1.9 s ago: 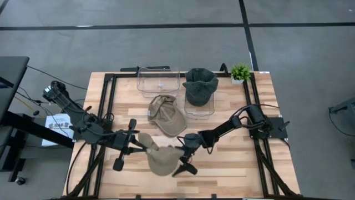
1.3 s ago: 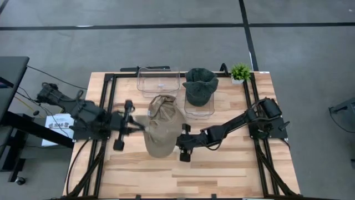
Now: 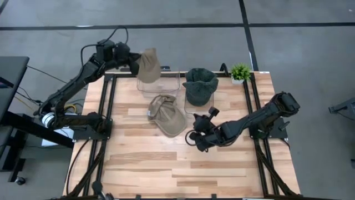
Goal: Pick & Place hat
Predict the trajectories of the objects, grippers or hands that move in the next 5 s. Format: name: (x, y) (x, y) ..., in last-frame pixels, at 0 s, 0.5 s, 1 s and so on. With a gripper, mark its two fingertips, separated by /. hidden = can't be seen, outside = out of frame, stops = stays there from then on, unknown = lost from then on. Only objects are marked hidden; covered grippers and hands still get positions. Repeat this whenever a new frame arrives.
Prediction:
tan baseball cap: (149, 66) (141, 64) (144, 65) (146, 71) (146, 75) (146, 76) stops
robot's left gripper: (141, 56)/(141, 56) (136, 53)/(137, 53) (138, 54)/(138, 54) (141, 61)/(141, 61) (140, 64)/(140, 64) (144, 66)/(144, 66) (142, 67)/(143, 67) (142, 67)/(143, 68) (141, 68)/(143, 68) (138, 65)/(139, 66) (148, 112)/(148, 113)
robot's right gripper: (194, 114)/(194, 114) (196, 100)/(196, 100) (197, 98)/(197, 98) (196, 98)/(196, 98) (196, 98)/(196, 98) (196, 99)/(196, 99) (194, 100)/(194, 100) (194, 100)/(194, 100) (194, 101)/(194, 101) (193, 102)/(193, 102) (189, 113)/(189, 113)

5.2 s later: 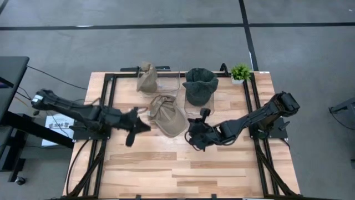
tan baseball cap: (167, 116) (167, 116) (167, 116) (167, 116) (167, 115) (167, 115) (171, 118) (175, 120) (177, 130) (167, 142) (167, 130)
robot's left gripper: (151, 128)/(151, 129) (149, 141)/(148, 142) (152, 142)/(152, 144) (150, 154)/(150, 155) (149, 156)/(149, 157) stops
robot's right gripper: (188, 118)/(188, 118) (187, 136)/(187, 136) (177, 140)/(177, 140) (171, 145)/(173, 139) (168, 141)/(171, 134) (169, 134)/(171, 130) (172, 135)/(172, 134) (182, 138)/(182, 138) (193, 139)/(193, 139) (184, 145)/(184, 144) (183, 136)/(183, 136)

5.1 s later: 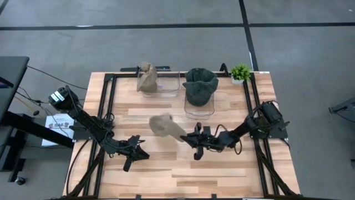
tan baseball cap: (167, 127) (161, 148) (186, 114) (203, 102) (207, 103) (202, 113) (197, 123) (196, 120) (195, 116) (194, 114) (194, 111)
robot's left gripper: (149, 157)/(149, 158) (149, 157)/(148, 159) (149, 158)/(148, 159) (147, 143)/(147, 145) (155, 116)/(155, 117) (175, 111)/(175, 111) (193, 117)/(193, 117) (201, 130)/(201, 130) (195, 119)/(195, 119) (198, 117)/(198, 117) (185, 112)/(184, 113)
robot's right gripper: (181, 137)/(181, 136) (185, 156)/(185, 156) (211, 129)/(211, 129) (234, 111)/(234, 111) (226, 117)/(226, 117) (224, 130)/(224, 130) (220, 130)/(220, 130) (219, 122)/(219, 122) stops

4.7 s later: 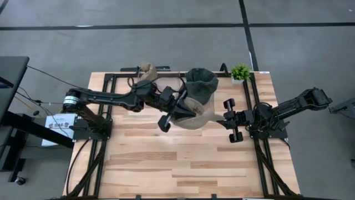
tan baseball cap: (194, 113) (194, 110) (194, 109) (194, 108) (194, 107) (194, 106) (195, 104) (195, 107) (196, 109) (186, 107) (174, 104)
robot's left gripper: (195, 115)/(195, 115) (179, 113)/(178, 115) (178, 116)/(176, 120) (177, 118)/(175, 121) (177, 118)/(175, 121) (178, 116)/(177, 119) (182, 110)/(181, 115) (182, 114)/(181, 115) (181, 116)/(181, 117) (182, 112)/(181, 114) (171, 102)/(171, 102)
robot's right gripper: (216, 120)/(216, 120) (218, 121)/(218, 121) (217, 118)/(217, 118) (216, 117)/(216, 117) (216, 115)/(216, 115) (216, 113)/(216, 113) (215, 114)/(215, 114) (214, 115)/(214, 114) (212, 120)/(211, 113) (210, 124)/(209, 113) (209, 125)/(208, 114)

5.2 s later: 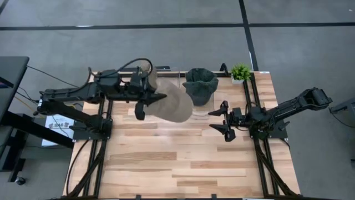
tan baseball cap: (170, 103) (162, 91) (158, 81) (159, 80) (158, 80) (158, 79) (156, 79) stops
robot's left gripper: (167, 95)/(167, 96) (165, 79)/(165, 80) (162, 71)/(162, 72) (163, 68)/(164, 69) (161, 67)/(161, 67) (162, 70)/(162, 70) (161, 65)/(161, 66) (159, 69)/(160, 71) (158, 72)/(159, 74) (157, 71)/(159, 75) (156, 69)/(159, 73)

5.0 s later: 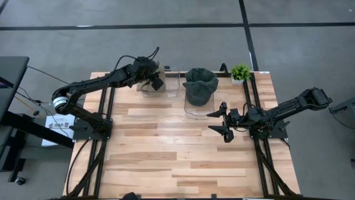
robot's left gripper: (156, 69)/(159, 73) (150, 62)/(153, 66) (156, 66)/(159, 70) (159, 95)/(160, 100) (142, 110)/(142, 114) (139, 114)/(139, 119) (139, 114)/(139, 118) (141, 115)/(141, 119) stops
robot's right gripper: (208, 126)/(206, 116) (208, 126)/(206, 116) (208, 126)/(206, 116) (209, 130)/(207, 120) (214, 129)/(210, 119) (229, 127)/(225, 116) (227, 128)/(224, 118) (221, 123)/(220, 114) stops

